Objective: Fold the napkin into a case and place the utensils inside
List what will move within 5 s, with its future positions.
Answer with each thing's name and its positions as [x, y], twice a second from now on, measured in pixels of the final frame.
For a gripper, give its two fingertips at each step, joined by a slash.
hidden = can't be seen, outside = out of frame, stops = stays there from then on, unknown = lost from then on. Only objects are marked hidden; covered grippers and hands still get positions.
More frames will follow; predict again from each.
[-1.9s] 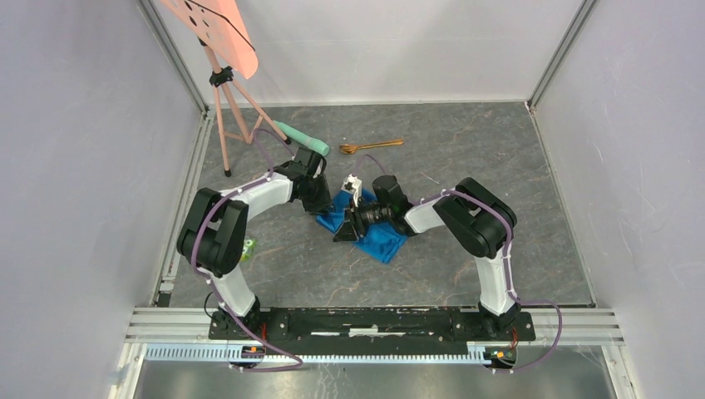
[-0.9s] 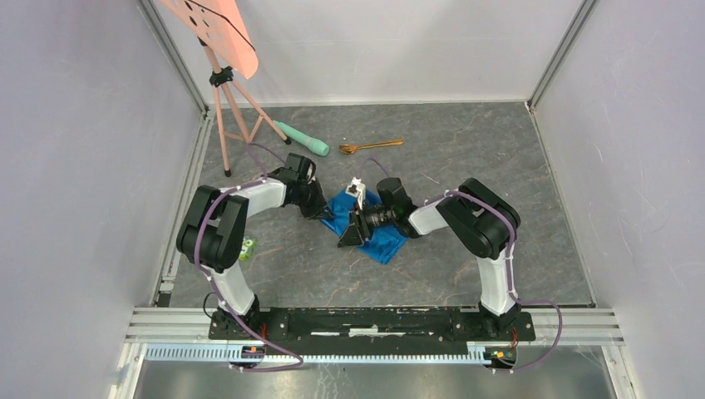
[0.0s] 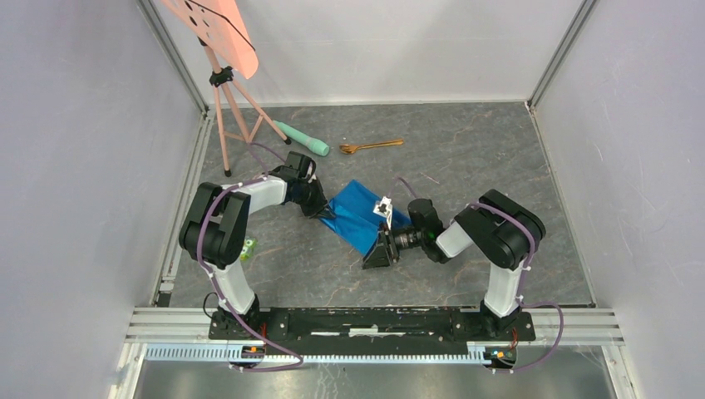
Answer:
blue cloth napkin: [366, 223] [366, 223] [366, 223] [367, 223] [354, 235] [349, 238] [348, 238] [348, 238] [345, 237] stops
robot's left gripper: [334, 216]/[334, 216] [334, 216]/[334, 216] [330, 214]/[336, 211] [325, 223]/[333, 219] [320, 224]/[330, 221] [344, 238]/[364, 239] [373, 261]/[392, 264] [373, 266]/[384, 268] [368, 271]/[368, 271] [362, 266]/[362, 266] [360, 264]/[360, 264]
robot's right gripper: [363, 267]/[364, 261] [369, 270]/[371, 264] [386, 240]/[397, 232] [395, 209]/[405, 205] [378, 260]/[385, 257] [413, 211]/[436, 209] [423, 221]/[445, 222] [420, 228]/[441, 228] [402, 235]/[419, 234] [378, 231]/[392, 236] [360, 228]/[371, 234]

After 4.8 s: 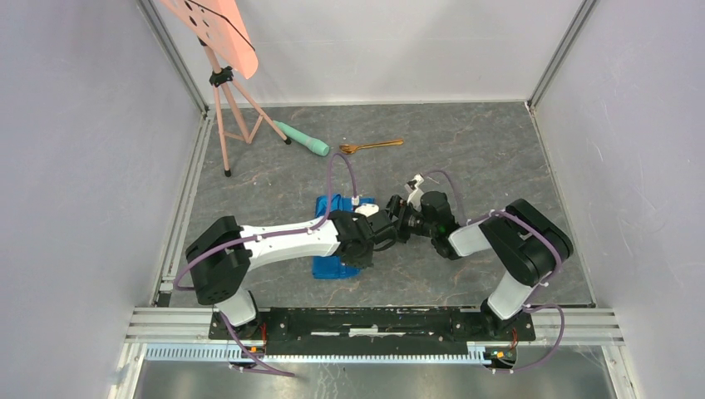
blue cloth napkin: [343, 237] [343, 237] [344, 238] [353, 241] [366, 244] [371, 243] [376, 242] stops
robot's left gripper: [360, 265]/[360, 265] [360, 264]/[360, 264] [360, 266]/[360, 266] [345, 241]/[359, 239] [362, 230]/[362, 230] [365, 225]/[365, 225] [370, 222]/[370, 222] [370, 222]/[370, 222] [373, 220]/[373, 220] [369, 222]/[369, 222] [362, 227]/[367, 224]
robot's right gripper: [364, 227]/[376, 233] [357, 227]/[367, 232] [362, 225]/[362, 225] [371, 229]/[371, 229] [387, 230]/[387, 230] [390, 228]/[390, 228] [376, 221]/[376, 221] [389, 219]/[389, 219] [379, 214]/[379, 214] [391, 217]/[391, 217] [392, 217]/[392, 217]

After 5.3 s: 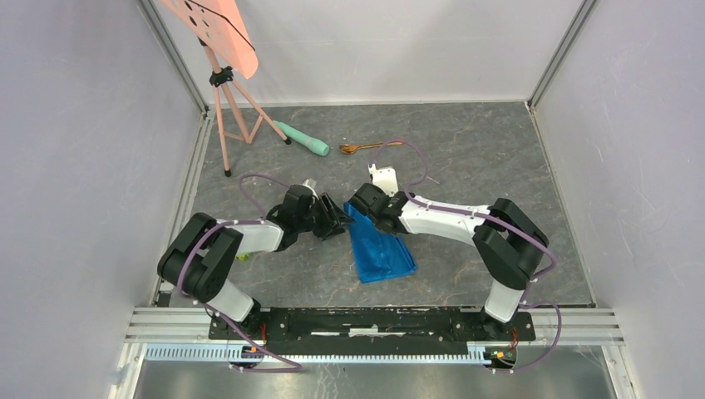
robot's left gripper: [345, 229]/[354, 221] [349, 226]/[352, 224] [349, 225]/[350, 225] [350, 225]/[350, 225] [350, 224]/[350, 224] [350, 224]/[350, 224] [350, 224]/[350, 224] [349, 225]/[349, 225] [340, 230]/[345, 226] [335, 230]/[341, 227] [333, 216]/[342, 210]
robot's right gripper: [392, 218]/[392, 218] [382, 219]/[382, 219] [369, 218]/[369, 218] [359, 219]/[359, 219] [356, 220]/[356, 220] [363, 223]/[363, 223] [359, 224]/[359, 224] [347, 229]/[361, 221] [352, 212]/[366, 205] [342, 213]/[349, 210] [353, 229]/[360, 224]

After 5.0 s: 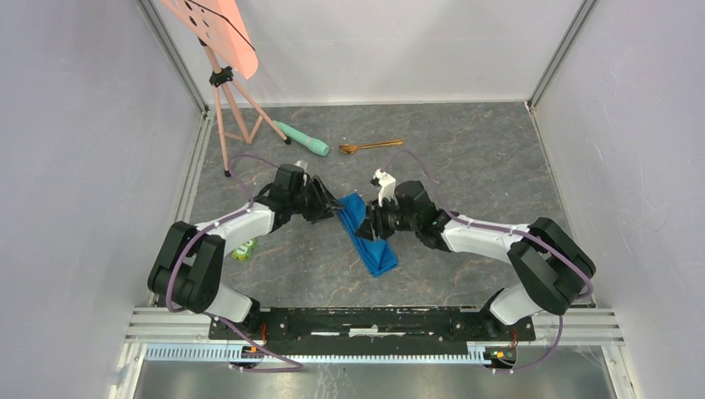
robot's right gripper: [355, 234]/[361, 230] [376, 264]/[380, 261] [341, 214]/[352, 205] [347, 213]/[356, 206] [352, 206]/[353, 205] [345, 204]/[345, 204] [341, 212]/[341, 212] [341, 214]/[346, 210] [341, 215]/[347, 210] [344, 211]/[344, 211] [351, 206]/[351, 206]

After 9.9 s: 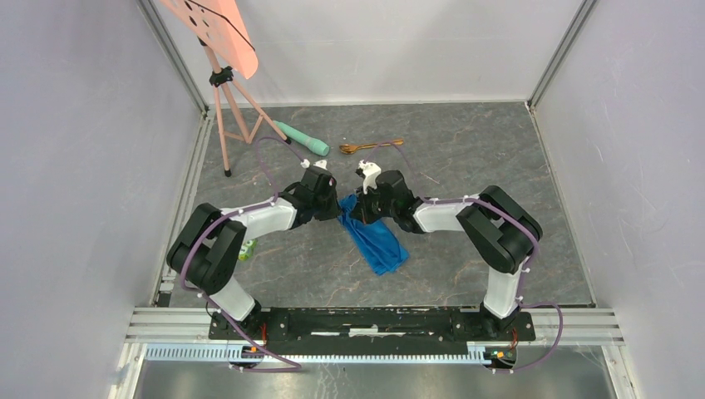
robot's left gripper: [342, 212]/[342, 212] [342, 210]/[342, 210] [342, 209]/[342, 209] [339, 208]/[339, 208] [338, 210]/[338, 210] [336, 209]/[336, 209] [336, 210]/[336, 210] [334, 213]/[338, 212] [318, 225]/[326, 222] [328, 216]/[332, 214] [320, 215]/[329, 211]
robot's right gripper: [351, 214]/[351, 214] [343, 212]/[347, 210] [345, 211]/[351, 208] [337, 208]/[338, 207] [344, 206]/[349, 204] [331, 206]/[332, 206] [345, 202]/[349, 201] [340, 216]/[342, 215] [344, 210]/[345, 209] [336, 216]/[336, 216] [346, 203]/[349, 202]

